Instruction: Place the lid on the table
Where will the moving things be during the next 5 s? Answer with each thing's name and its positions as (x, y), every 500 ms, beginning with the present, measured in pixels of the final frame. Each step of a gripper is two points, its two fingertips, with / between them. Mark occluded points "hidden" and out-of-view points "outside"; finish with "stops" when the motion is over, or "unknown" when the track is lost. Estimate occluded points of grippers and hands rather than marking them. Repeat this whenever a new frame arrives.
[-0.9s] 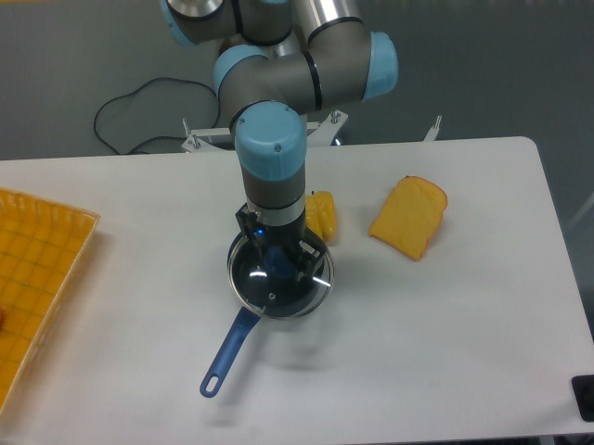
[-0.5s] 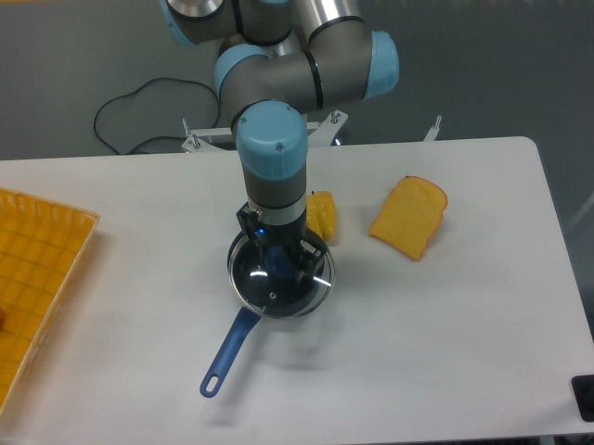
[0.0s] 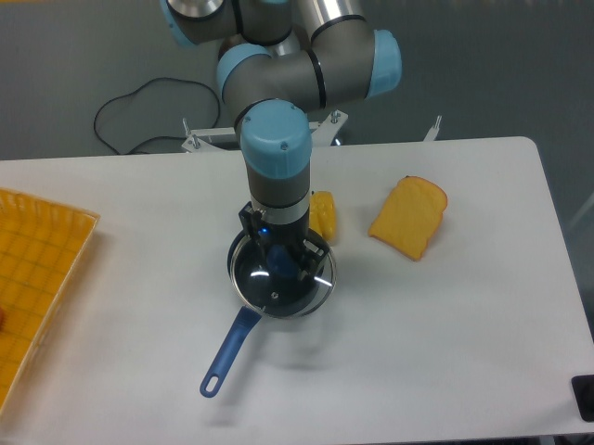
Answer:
glass lid with blue knob: (283, 273) (299, 275) (328, 283) (361, 296) (384, 304) (388, 303) (394, 305) (394, 308) (393, 311) (392, 307) (391, 305)
gripper: (294, 271)/(275, 259) (310, 270)/(290, 258) (341, 278)/(320, 267) (377, 293)/(356, 284) (400, 299)/(378, 291) (399, 300)/(378, 291) (408, 300)/(387, 292) (409, 303)/(386, 295) (408, 306)/(386, 297) (406, 303)/(384, 294) (405, 300)/(383, 291)

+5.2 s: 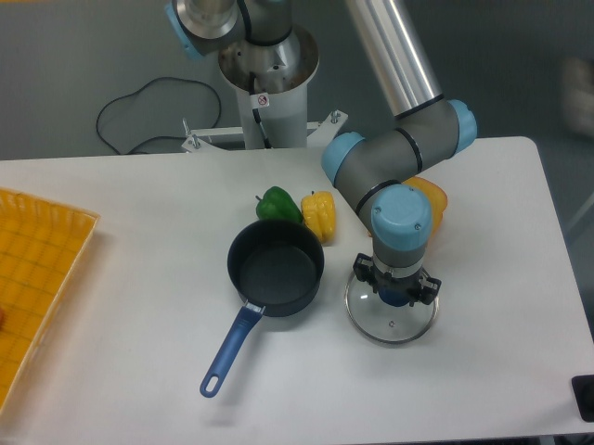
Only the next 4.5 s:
glass lid with blue knob: (391, 304) (394, 304) (392, 303) (395, 300) (398, 299) (400, 297) (403, 298) (404, 301) (405, 304) (406, 307)
gripper: (405, 300)/(382, 291) (409, 300)/(384, 292) (408, 301)/(383, 292) (411, 295)/(387, 288) (413, 295)/(385, 287) (417, 290)/(389, 285) (422, 288)/(394, 286) (425, 292)/(395, 292) (442, 292)/(392, 292) (442, 293)/(391, 294)

